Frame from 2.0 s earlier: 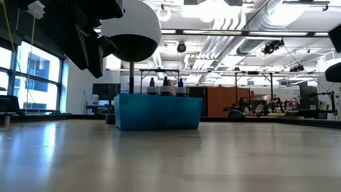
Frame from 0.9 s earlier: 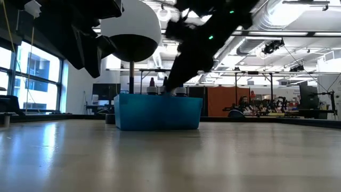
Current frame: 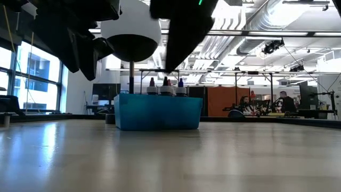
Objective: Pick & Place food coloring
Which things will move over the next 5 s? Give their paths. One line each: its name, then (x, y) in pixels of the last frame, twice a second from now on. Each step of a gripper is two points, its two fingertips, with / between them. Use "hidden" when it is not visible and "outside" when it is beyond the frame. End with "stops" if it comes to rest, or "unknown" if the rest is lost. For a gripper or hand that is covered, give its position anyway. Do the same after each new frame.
dark food coloring bottle with white cap: hidden hidden hidden hidden hidden hidden hidden (270, 99) (135, 128) (134, 128) (132, 120)
robot's left gripper: (92, 79)/(77, 72) (91, 80)/(77, 73) (92, 76)/(79, 66) (94, 75)/(78, 68) (93, 75)/(77, 67) (93, 75)/(77, 67) (92, 75)/(76, 67) (93, 65)/(75, 56) (60, 55)/(32, 38) (23, 41)/outside (6, 20)/outside
robot's right gripper: (165, 72)/(165, 73) outside/(326, 48) outside outside outside outside outside (215, 60)/(213, 67) (150, 73)/(151, 73) (150, 97)/(145, 95) (141, 138)/(137, 131)

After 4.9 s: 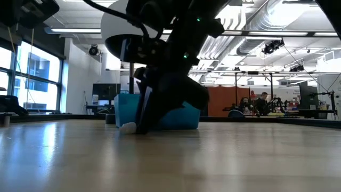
dark food coloring bottle with white cap: (134, 128) (125, 86) (126, 71) hidden hidden hidden hidden hidden hidden hidden hidden
robot's left gripper: (6, 20)/outside (5, 21)/outside (3, 21)/outside (14, 22)/outside outside (62, 4)/outside (68, 49)/(65, 43) (67, 61)/(63, 54) (67, 53)/(58, 47) stops
robot's right gripper: (141, 138)/(137, 130) (131, 124)/(130, 123) (136, 87)/(138, 86) (140, 94)/(142, 92) (158, 14)/(159, 19) outside outside/(270, 7) (293, 2)/(282, 13) (292, 6)/(281, 15) stops

